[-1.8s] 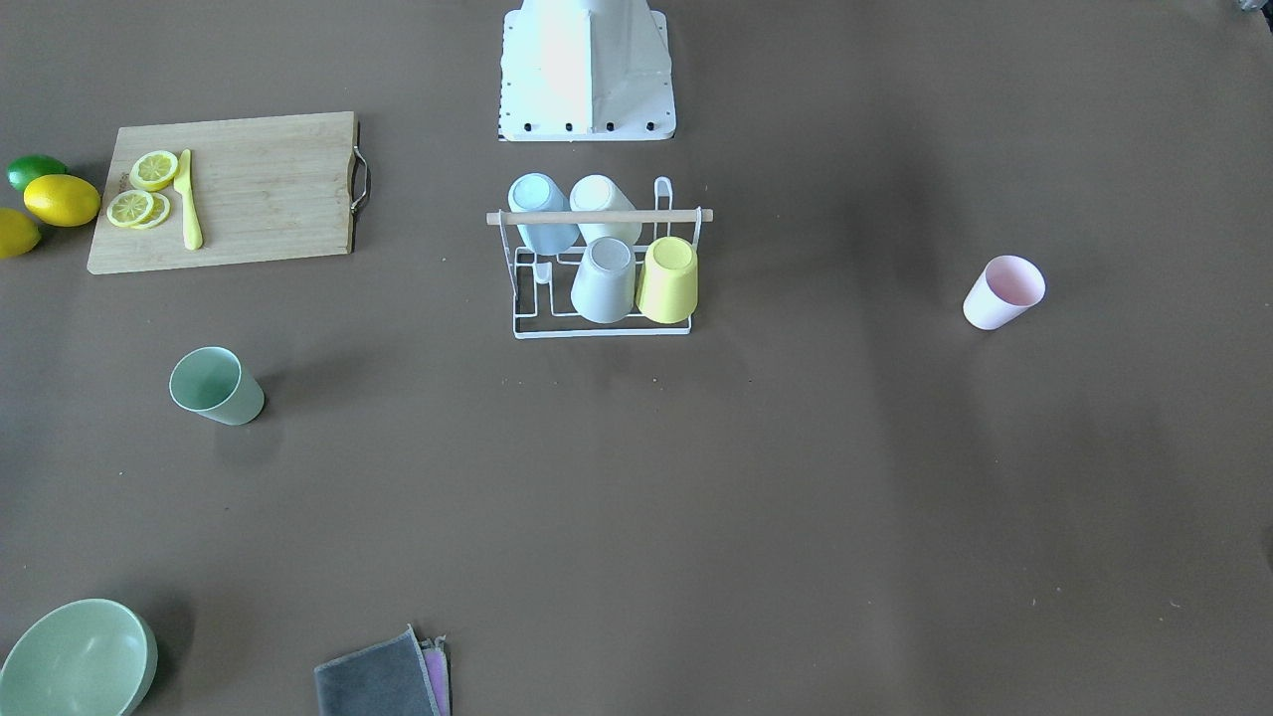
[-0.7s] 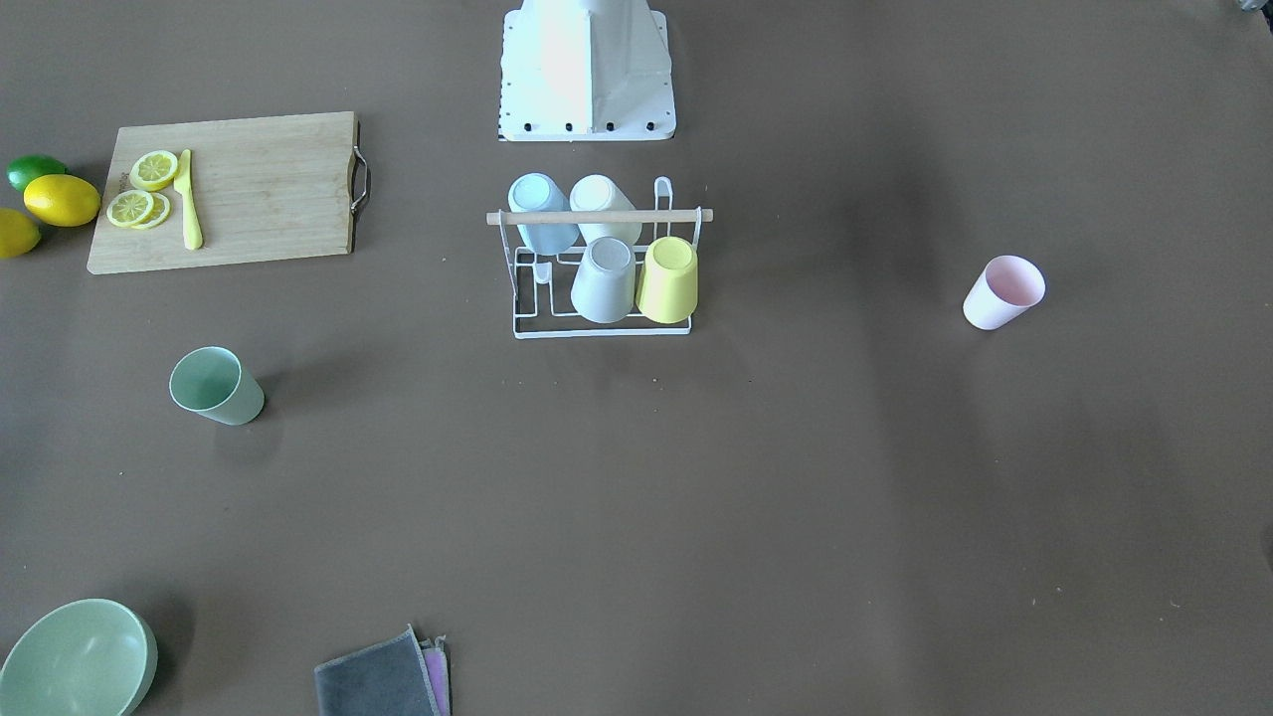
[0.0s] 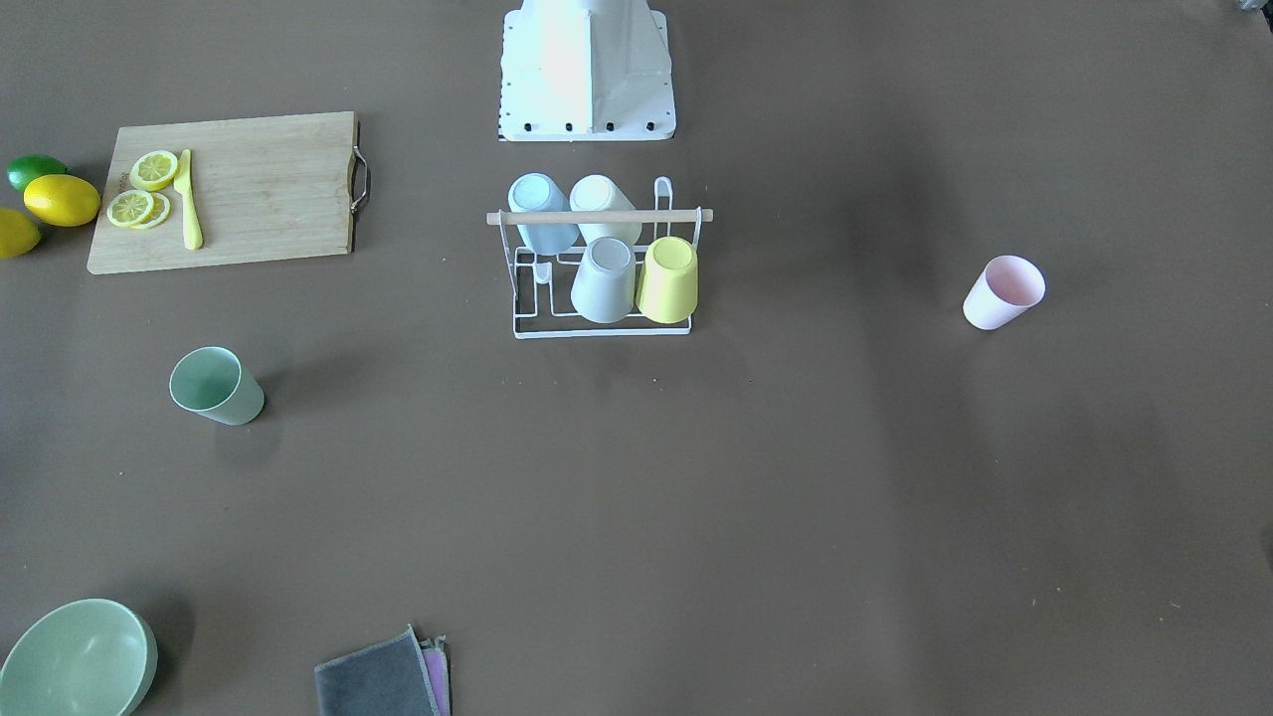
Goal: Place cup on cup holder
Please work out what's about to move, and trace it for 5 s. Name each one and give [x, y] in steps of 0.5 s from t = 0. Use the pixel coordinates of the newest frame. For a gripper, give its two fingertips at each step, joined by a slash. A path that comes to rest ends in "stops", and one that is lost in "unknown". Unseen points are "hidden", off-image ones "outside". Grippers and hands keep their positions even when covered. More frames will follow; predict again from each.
robot's left gripper: outside outside outside outside outside outside outside/[1269, 311] outside/[1254, 319] outside/[1196, 333] [1247, 364]/[1163, 353] [1204, 377]/[1120, 370]
robot's right gripper: outside outside [25, 351]/outside [115, 360]/[22, 388] [200, 374]/[110, 411] [263, 404]/[185, 451] [295, 394]/[230, 448] [298, 379]/[246, 436] [290, 372]/[245, 431] [288, 367]/[246, 428] [281, 365]/[243, 426]

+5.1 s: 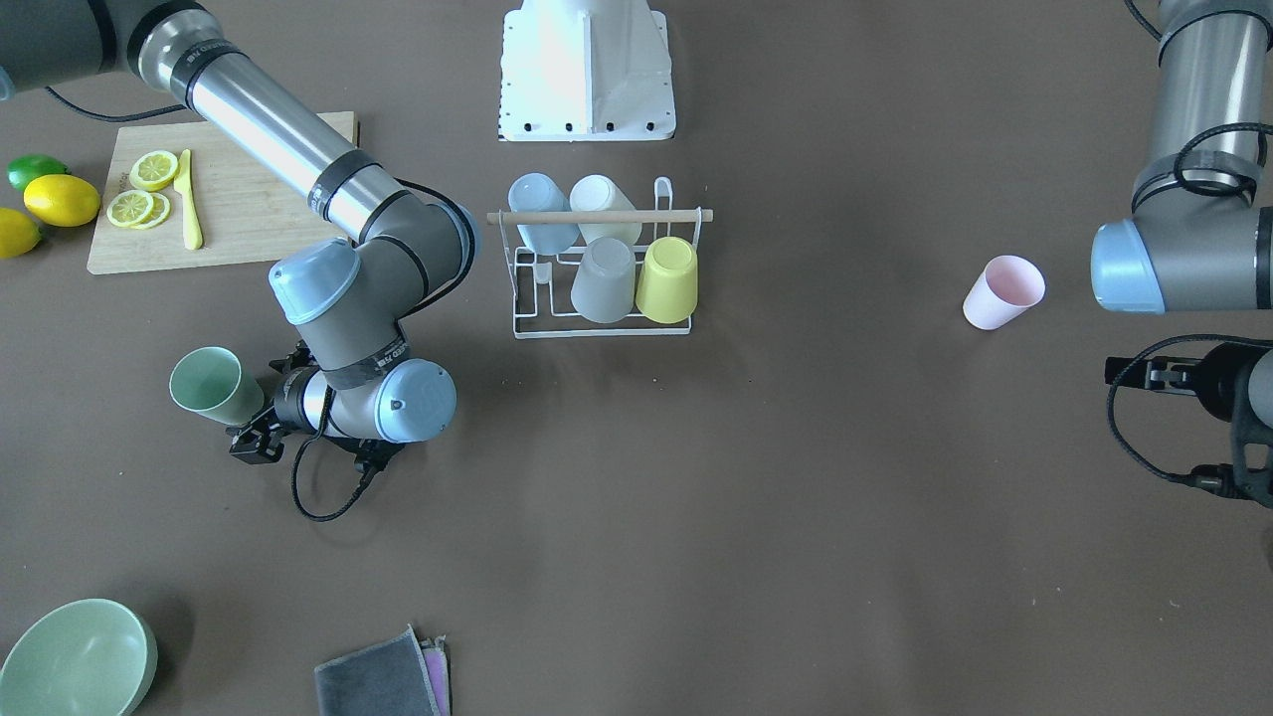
green cup: [217, 386] [216, 386] [215, 386] [207, 385] [192, 384] [189, 386] [137, 377] [72, 366] [34, 360] hidden hidden
robot's left gripper: [1199, 377]/[1115, 370] [1133, 366]/[1054, 363] [1103, 361]/[1027, 360] [1090, 358]/[1016, 357] [1056, 346]/[986, 345] [1043, 334]/[976, 329] [1042, 324]/[977, 319] [1031, 322]/[968, 319] [1021, 315]/[958, 313] [1020, 307]/[956, 305] [1020, 303]/[956, 300]
robot's right gripper: [280, 365]/[242, 426] [265, 365]/[230, 426] [252, 367]/[218, 429] [243, 367]/[208, 429] [232, 363]/[196, 426] [223, 364]/[193, 416] [197, 351]/[170, 398] [129, 346]/[96, 396] [108, 341]/[72, 394] [134, 358]/[101, 411] [114, 335]/[76, 388]

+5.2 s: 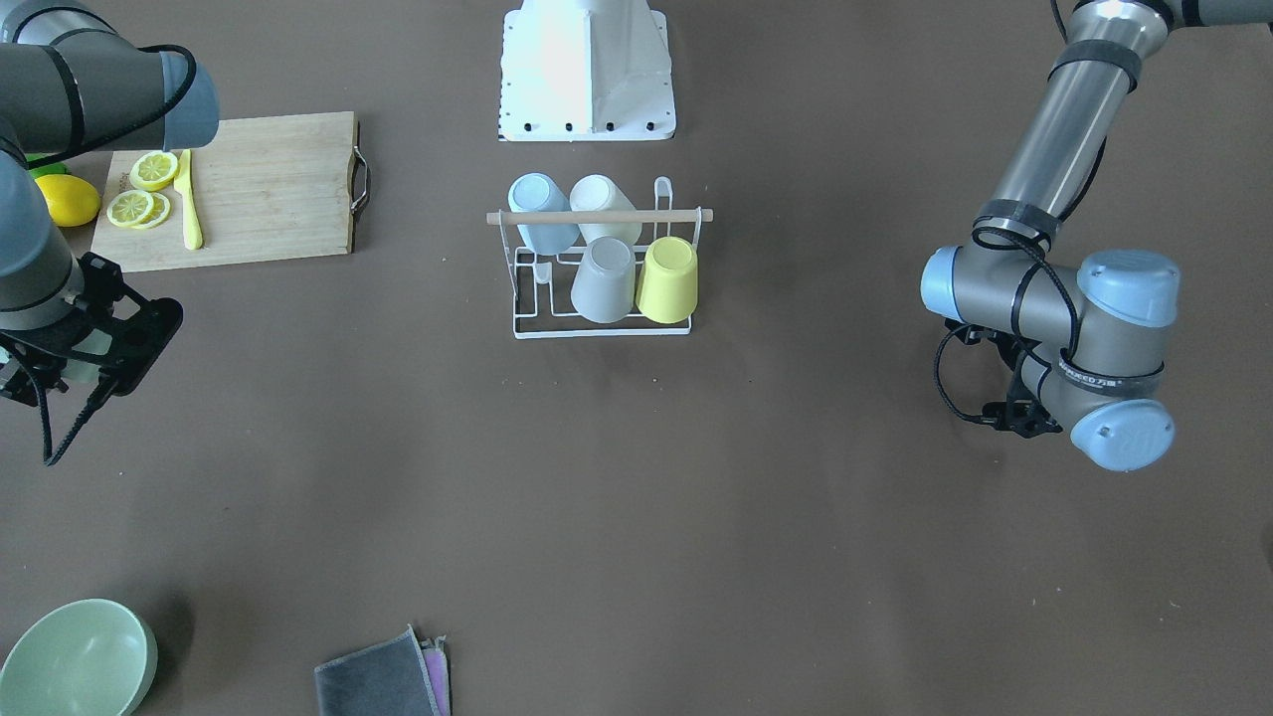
green cup: hidden [86, 308] [116, 316] [149, 324] [170, 265] [206, 217] [338, 202] [453, 194] [482, 226] [511, 257] [538, 268]
pink cup: hidden hidden hidden hidden hidden hidden hidden [1131, 209] [1138, 268] [1146, 327] [1082, 357]
robot's left gripper: [1021, 302]/[957, 299] [1023, 300]/[960, 296] [1018, 299]/[955, 294] [1010, 296]/[958, 292] [1016, 266]/[966, 261] [1070, 228]/[1015, 223] [1123, 188]/[1063, 181] [1165, 238]/[1100, 226] [1183, 313]/[1115, 298] [1178, 378]/[1108, 357] [1102, 413]/[1029, 382]
robot's right gripper: [104, 319]/[62, 371] [119, 295]/[67, 343] [156, 320]/[110, 370] [214, 309]/[168, 362] [252, 254]/[203, 313] [269, 218]/[215, 283] [381, 201]/[331, 264] [522, 180]/[477, 233] [564, 228]/[515, 275] [574, 280]/[524, 323] [596, 271]/[549, 313]

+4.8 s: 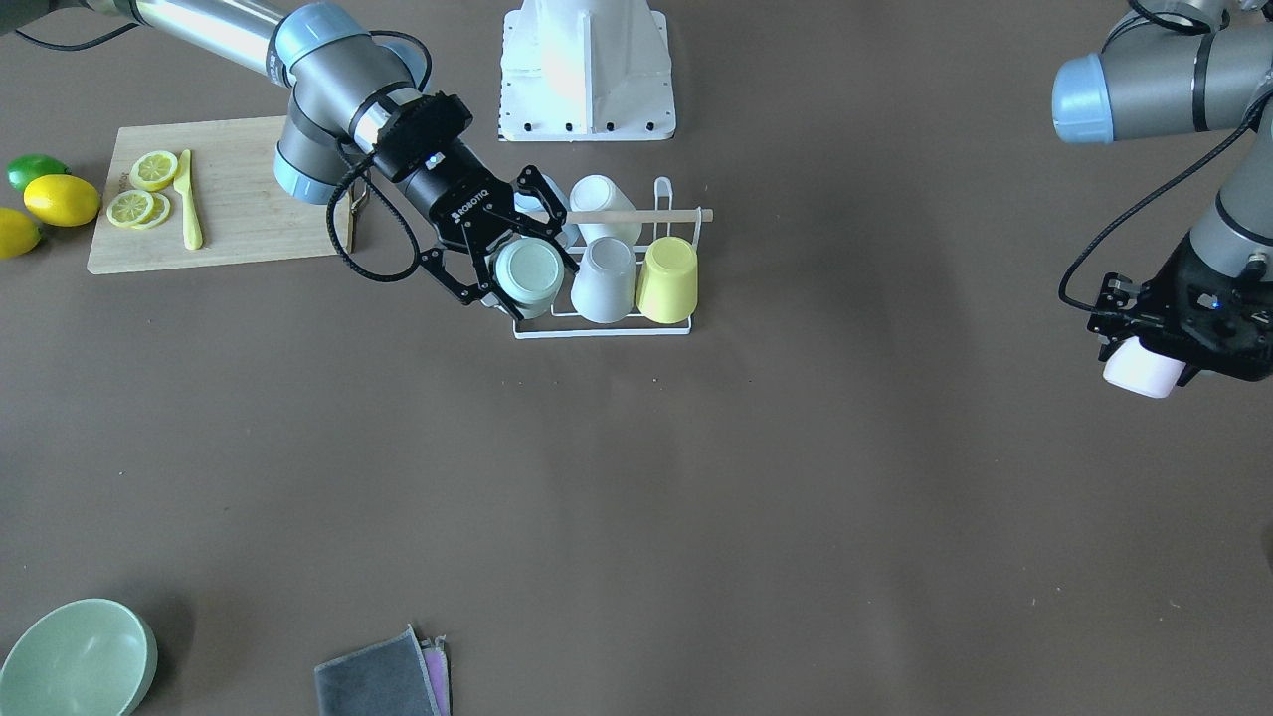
green cup: [527, 274] [553, 260] [554, 259] [552, 260] [549, 264] [540, 281] stops
pink cup: [1150, 360] [995, 353] [881, 284] [771, 209] [678, 146] [667, 139] [660, 140] [654, 148] [652, 156] [652, 165] [661, 190]
robot's left gripper: [1153, 409]/[1080, 383] [1008, 399]/[940, 362] [873, 344]/[811, 297] [734, 262]/[683, 220] [689, 168]/[640, 130] [675, 161]/[629, 126] [660, 174]/[616, 141] [660, 179]/[616, 147] [662, 184]/[619, 153] [663, 195]/[620, 165] [670, 203]/[627, 174]
robot's right gripper: [589, 277]/[542, 319] [600, 264]/[555, 306] [599, 263]/[555, 304] [595, 265]/[551, 307] [594, 267]/[550, 308] [597, 253]/[537, 309] [598, 251]/[537, 308] [600, 249]/[539, 306] [606, 234]/[545, 293] [593, 192]/[526, 251] [479, 210]/[402, 262]

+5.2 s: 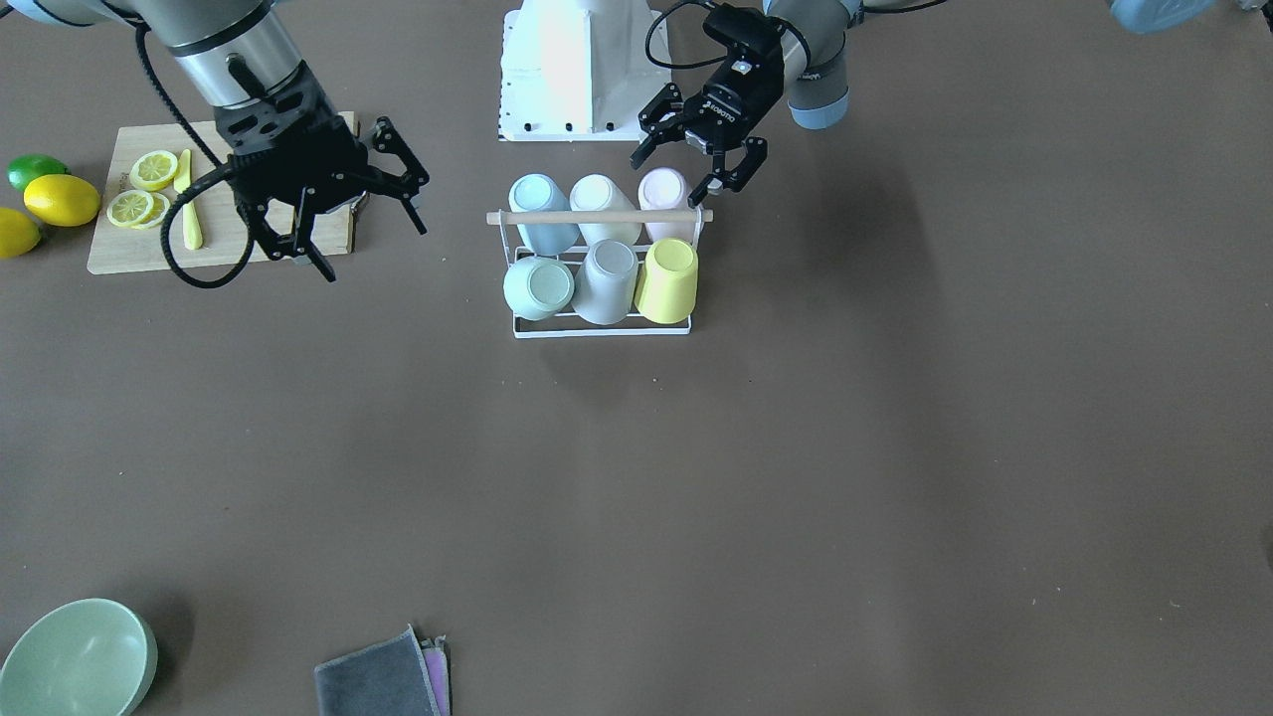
robot's left gripper: [677, 204]/[632, 174] [698, 202]/[639, 163] [726, 212]/[658, 174] [814, 278]/[730, 240] [1052, 415]/[952, 378] [1138, 401]/[1046, 379] [1203, 345]/[1122, 336] [1247, 301]/[1180, 305] outside/[1264, 271] outside outside
robot's right gripper: [427, 232]/[346, 276] [272, 307]/[180, 329] [57, 311]/outside outside outside outside outside stops

